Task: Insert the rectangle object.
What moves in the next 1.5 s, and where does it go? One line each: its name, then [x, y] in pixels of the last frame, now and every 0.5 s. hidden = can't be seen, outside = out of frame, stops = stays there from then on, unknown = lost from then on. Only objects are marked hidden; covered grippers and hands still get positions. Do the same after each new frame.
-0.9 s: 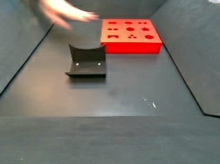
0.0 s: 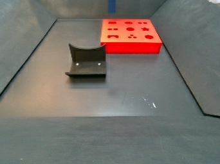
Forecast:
blue rectangular peg: [112, 6] [110, 11] stops

